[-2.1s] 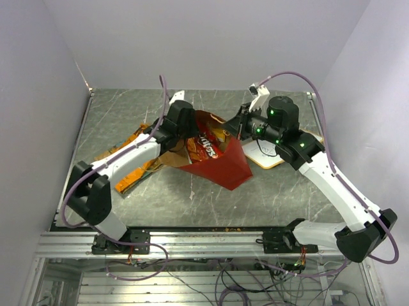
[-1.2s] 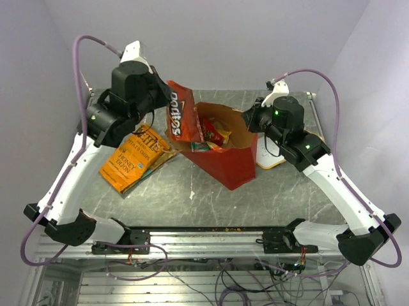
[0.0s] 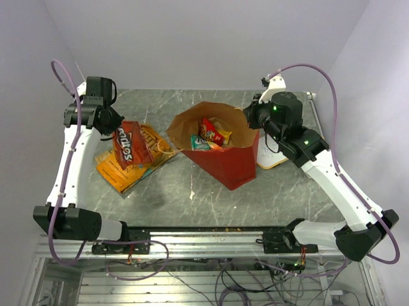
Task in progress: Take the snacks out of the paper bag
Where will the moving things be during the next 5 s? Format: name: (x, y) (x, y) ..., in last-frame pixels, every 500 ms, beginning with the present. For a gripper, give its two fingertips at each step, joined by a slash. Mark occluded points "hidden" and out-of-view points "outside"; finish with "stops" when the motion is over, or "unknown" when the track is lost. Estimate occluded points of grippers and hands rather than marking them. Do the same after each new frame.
red paper bag: (215, 142) (215, 142) (215, 142) (215, 141) (207, 148) (202, 150) (206, 144) (206, 135) stops
red Doritos bag: (131, 144) (126, 153) (135, 152) stops
orange candy packet: (216, 149) (216, 149) (216, 149) (216, 149) (213, 153) (208, 155) hidden hidden hidden hidden hidden
small red snack packet: (212, 132) (212, 132) (212, 132) (212, 132) (207, 134) (203, 135) (200, 132) (201, 121) (202, 117) stops
teal candy packet: (201, 146) (201, 146) (201, 146) (201, 146) (196, 150) (194, 153) (192, 150) (194, 138) (194, 133) stops
small yellow snack packet: (223, 135) (223, 135) (223, 135) (223, 135) (217, 135) (212, 131) (209, 128) (209, 116) (210, 112) stops
robot's left gripper: (115, 126)/(115, 126) (109, 137)/(109, 137) (117, 150)/(130, 135) (126, 145)/(141, 130) (132, 135)/(145, 120) (132, 131)/(146, 116) (130, 129)/(145, 114) (130, 150)/(147, 136) (133, 155)/(150, 145) (145, 150)/(162, 146) (143, 144)/(163, 141)
robot's right gripper: (245, 109)/(246, 109) (246, 109)/(247, 109) (246, 109)/(247, 109) (240, 112)/(241, 112) (217, 131)/(217, 131) (205, 118)/(206, 118) (221, 79)/(222, 79) (216, 73)/(216, 73) (219, 77)/(220, 77) (219, 79)/(220, 79) (222, 82)/(222, 82)

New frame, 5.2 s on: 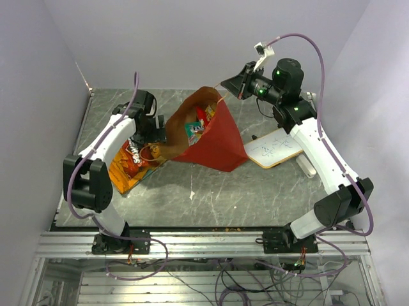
red paper bag: (205, 133) (203, 133) (198, 120) (215, 92) (206, 112) (209, 126) stops
orange candy packet: hidden (207, 142) (191, 130) (217, 105) (212, 116) (215, 120) (215, 120) (215, 120) hidden hidden hidden
small red snack packet: (202, 117) (202, 121) (192, 115) (201, 88) (188, 112) (189, 122) (190, 122) hidden (189, 122) stops
orange candy packet: hidden hidden (183, 138) (215, 114) (216, 125) (226, 127) stops
teal candy packet: (194, 134) (193, 140) (180, 129) (199, 105) (195, 127) (200, 135) (201, 135) hidden hidden (203, 136) (203, 136)
small yellow snack packet: (210, 113) (213, 119) (202, 117) (209, 89) (193, 101) hidden hidden hidden hidden hidden hidden
robot's left gripper: (146, 147)/(164, 144) (157, 142)/(157, 142) (169, 106)/(169, 106) (181, 91)/(181, 91) (189, 151)/(189, 151) (172, 149)/(187, 140) (199, 137)/(213, 140) (214, 130)/(221, 138) (209, 121)/(216, 128) (211, 119)/(218, 129) (210, 120)/(214, 127)
robot's right gripper: (222, 82)/(222, 82) (223, 78)/(223, 78) (226, 68)/(227, 68) (239, 33)/(240, 33) (217, 80)/(218, 80) (209, 85)/(209, 85) (212, 80)/(212, 80) (218, 82)/(218, 82) stops

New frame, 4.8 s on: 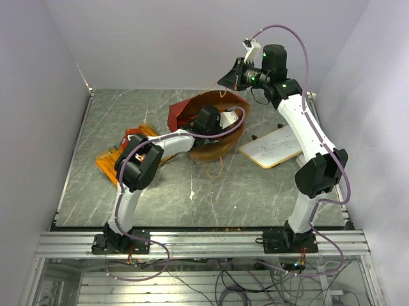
red Doritos bag: (134, 152) (134, 152) (134, 152) (134, 152) (135, 152) (137, 153) (138, 152) (144, 149) stops
orange candy packet: hidden hidden (217, 121) (206, 125) (173, 136) (130, 160) (125, 166) (125, 169) (127, 165) stops
robot's left gripper: (209, 119)/(216, 130) (212, 120)/(213, 121) (210, 120)/(211, 121) (203, 130)/(204, 131) (153, 123)/(155, 123) (120, 145)/(121, 145) (118, 152)/(119, 152) (118, 144)/(135, 134) (174, 136)/(193, 134) (206, 139)/(215, 145) (206, 138)/(213, 143)
robot's right gripper: (219, 82)/(219, 82) (218, 83)/(219, 83) (218, 84)/(219, 84) (218, 88)/(218, 88) (219, 89)/(219, 89) (219, 89)/(219, 89) (219, 89)/(219, 89) (219, 89)/(219, 89) (218, 91)/(219, 91) (219, 90)/(219, 90) (218, 87)/(218, 87)

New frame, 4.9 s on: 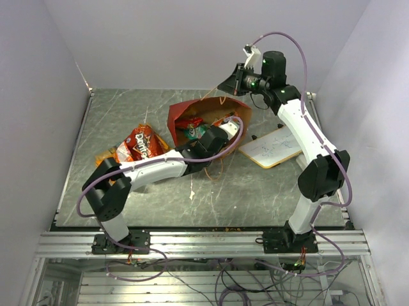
small red snack packet: (189, 123) (189, 123) (189, 123) (189, 122) (191, 121) hidden (186, 119) (147, 135) (107, 157) (108, 162) (109, 167)
robot's left gripper: (207, 138)/(213, 143) (201, 127)/(211, 135) (197, 117)/(208, 128) (192, 115)/(198, 121) (198, 118)/(199, 118) (206, 115)/(206, 115) (205, 116)/(205, 116) (142, 106)/(142, 106) (98, 146)/(98, 146) (100, 155)/(100, 155) (100, 164)/(108, 157)

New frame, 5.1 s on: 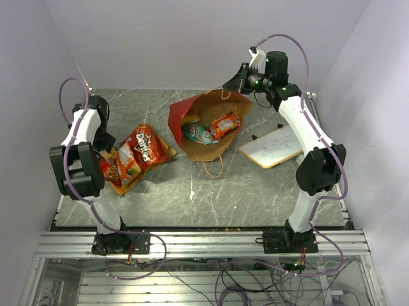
orange candy packet: (226, 124) (226, 124) (226, 124) (227, 124) hidden hidden hidden hidden (226, 128) (218, 134) (194, 121)
robot's left gripper: (99, 163)/(108, 153) (119, 143)/(134, 129) (174, 124)/(192, 120) (207, 138)/(224, 146) (218, 140)/(229, 149) (219, 127)/(229, 134) (218, 126)/(230, 134) (220, 130)/(221, 131) (218, 130)/(218, 130) (209, 133)/(210, 133) (187, 123)/(187, 123)
robot's right gripper: (224, 86)/(224, 86) (223, 89)/(224, 89) (224, 89)/(224, 89) (223, 91)/(224, 91) (225, 88)/(226, 88) (226, 83)/(227, 83) stops

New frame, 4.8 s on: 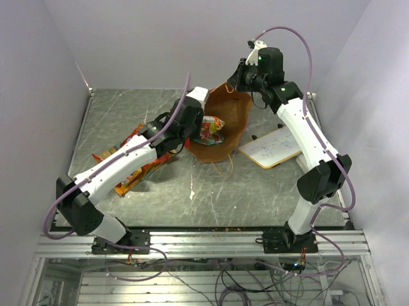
orange candy packet: (210, 126) (168, 114) (140, 140) (113, 164) (114, 165) (114, 165) (114, 160) (113, 157) stops
robot's left gripper: (198, 126)/(199, 126) (155, 120)/(156, 119) (117, 128)/(118, 128) (113, 156)/(113, 156) (115, 153)/(116, 153) (115, 163)/(118, 154) (118, 139)/(126, 121) (194, 117)/(210, 116) (214, 137)/(225, 146) (207, 135)/(218, 144) (215, 129)/(225, 141)

